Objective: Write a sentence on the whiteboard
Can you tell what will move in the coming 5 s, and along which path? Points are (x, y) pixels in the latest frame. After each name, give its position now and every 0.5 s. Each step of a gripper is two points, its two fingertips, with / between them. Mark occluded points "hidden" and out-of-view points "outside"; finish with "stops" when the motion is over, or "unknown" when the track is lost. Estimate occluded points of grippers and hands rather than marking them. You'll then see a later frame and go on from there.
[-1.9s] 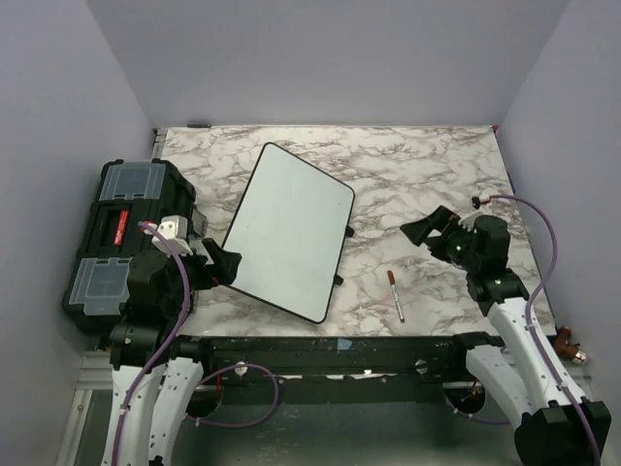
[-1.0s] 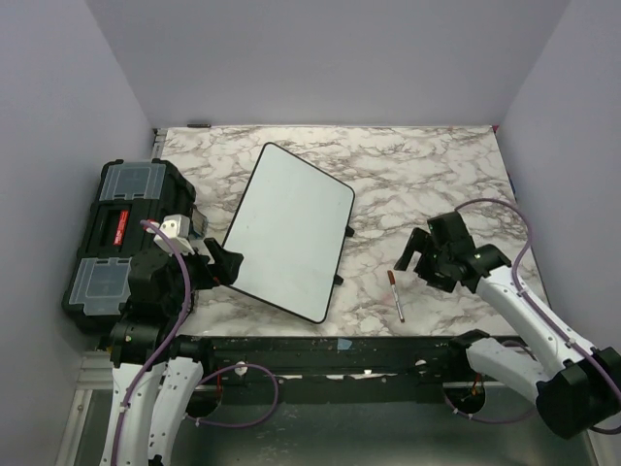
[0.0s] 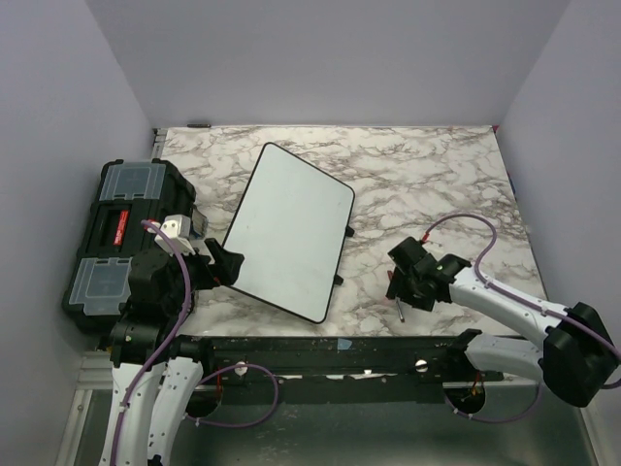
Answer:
white marker pen: (396, 296) (396, 296) (397, 295) (384, 288) (360, 280) (352, 281) (349, 284) (349, 285) (349, 285) (349, 285) (346, 274)
red marker cap: (391, 278) (391, 278) hidden (372, 262) (357, 258) (345, 258) (341, 261) (340, 263) (340, 264) (340, 265) (331, 257)
robot's left gripper: (212, 256)/(242, 255) (212, 256)/(242, 255) (213, 256)/(243, 255) (220, 257)/(249, 258) (247, 261)/(269, 268) (277, 258)/(295, 265) (296, 255)/(310, 262) (312, 254)/(327, 260) (330, 255)/(342, 257) (346, 260)/(347, 260) (337, 260)/(338, 260)
robot's right gripper: (390, 296)/(413, 304) (392, 300)/(409, 306) (400, 302)/(401, 303) (383, 294)/(384, 294) (361, 288)/(362, 288) (351, 292)/(351, 292) (352, 294)/(353, 293) (352, 297)/(352, 296) (351, 296)/(352, 295) (352, 296)/(352, 296) (348, 295)/(361, 284)

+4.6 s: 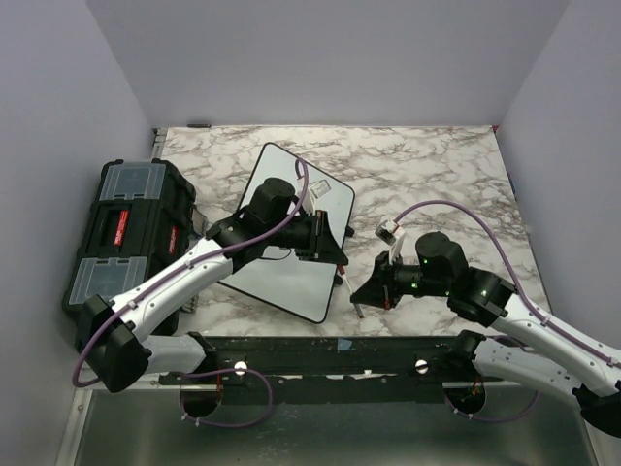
white marker pen: (349, 285) (345, 271) (341, 257) (338, 234) (340, 228) (339, 219) (338, 219) (337, 219) (336, 219) (335, 218) (340, 226)
red marker cap: (340, 265) (329, 254) (318, 244) (312, 225) (312, 219) (311, 214) (309, 217) (308, 218) (307, 217) (306, 216) (310, 222)
robot's left gripper: (346, 260)/(348, 260) (335, 257)/(336, 257) (322, 235)/(323, 235) (311, 213)/(312, 213) (313, 208)/(313, 208) (311, 204)/(311, 204) (308, 208)/(309, 207) stops
robot's right gripper: (352, 296)/(352, 296) (349, 291)/(364, 281) (351, 266)/(361, 257) (341, 245)/(347, 236) (329, 228)/(334, 223) (325, 223)/(329, 219) (326, 217)/(328, 215) (326, 214)/(327, 213) (324, 217)/(325, 215) (323, 218)/(324, 217) (330, 221)/(331, 220)

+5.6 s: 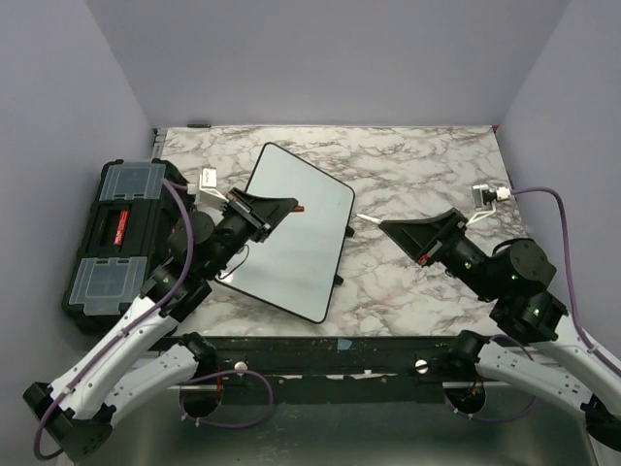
white marker pen: (386, 224) (436, 206) (448, 205) (449, 213) (446, 214) (445, 214) (436, 213) (421, 214) (412, 216) (413, 221) (419, 224)
red marker cap: (295, 209) (357, 228) (384, 251) (389, 268) (378, 278) stops
robot's left gripper: (295, 201)/(296, 200) (357, 222)/(358, 221) (391, 253)/(393, 252) (389, 265)/(392, 264) (382, 267)/(398, 265) (359, 254)/(389, 255) (291, 219)/(323, 227) (233, 199)/(262, 200) (220, 195)/(243, 191) (226, 194)/(246, 187) (228, 200)/(249, 192)
robot's right gripper: (381, 220)/(382, 220) (429, 199)/(430, 200) (444, 202)/(446, 202) (441, 206)/(443, 207) (439, 208)/(441, 208) (438, 208)/(440, 208) (429, 208)/(431, 208) (409, 208)/(412, 209) (402, 211)/(404, 211) (408, 215)/(410, 216) (411, 219)/(413, 219)

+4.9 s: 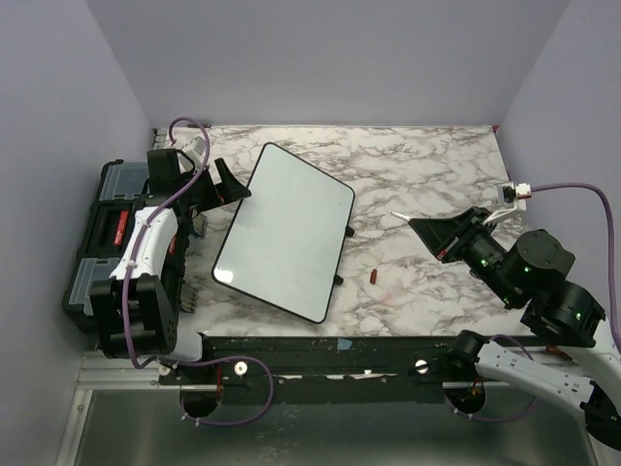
whiteboard: (286, 234) (286, 234) (289, 235) (305, 238) (318, 241) stops
white marker pen: (419, 223) (419, 225) (420, 225) (422, 226) (423, 227) (419, 229) (404, 233) (384, 239) (361, 249) (328, 259) (298, 262)
robot's left gripper: (227, 198)/(248, 191) (237, 204)/(251, 198) (258, 202)/(267, 200) (284, 201)/(293, 201) (307, 203)/(320, 205) (295, 197)/(315, 200) (269, 217)/(285, 213) (273, 223)/(282, 220) (280, 224)/(280, 224) (283, 225)/(283, 225) (286, 224)/(286, 224)
robot's right gripper: (412, 218)/(414, 218) (411, 221)/(413, 221) (412, 222)/(414, 222) (414, 222)/(417, 222) (414, 223)/(417, 223) (410, 223)/(413, 223) (395, 227)/(397, 227) (374, 235)/(377, 234) (352, 250)/(354, 250) (313, 262)/(315, 260) (287, 265)/(289, 263)

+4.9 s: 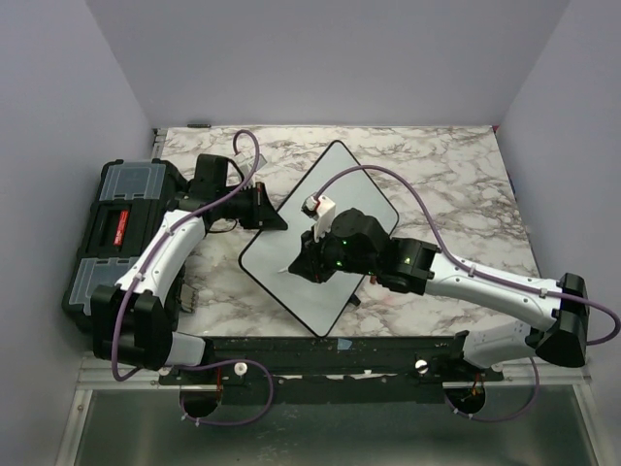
white marker pen: (301, 265) (288, 251) (288, 251) (287, 251) (291, 257) (295, 264) (292, 259) (287, 252) (290, 254) (297, 257) (301, 259)
robot's right gripper: (290, 268)/(292, 266) (279, 250)/(281, 248) (279, 251)/(281, 249) (276, 250)/(279, 248) (281, 255)/(284, 253) (288, 266)/(290, 264) (280, 259)/(282, 257) (278, 252)/(280, 251) (279, 250)/(282, 249) (291, 257)/(294, 256) (293, 258)/(296, 257)

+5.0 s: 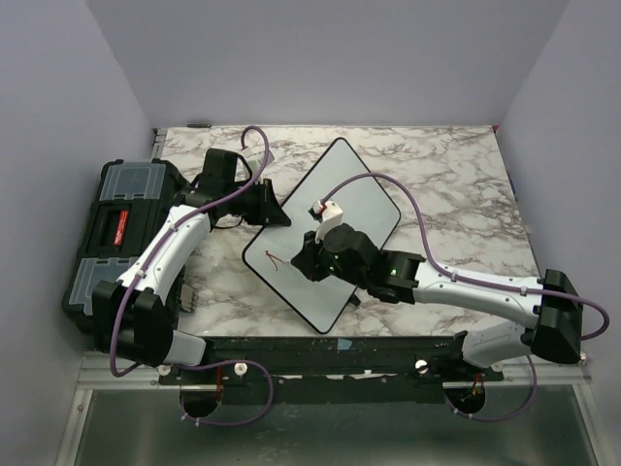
white marker pen: (302, 259) (293, 247) (291, 241) (304, 234) (319, 241) (317, 249) (306, 250) (302, 250) (301, 246) (298, 246) (304, 249)
robot's right gripper: (294, 258)/(296, 257) (284, 246)/(287, 245) (282, 238)/(285, 236) (295, 228)/(298, 227) (315, 237)/(318, 236) (308, 246)/(311, 245) (295, 249)/(298, 248) (294, 248)/(296, 246) (293, 239)/(296, 238) (288, 245)/(291, 243) (295, 252)/(297, 250)

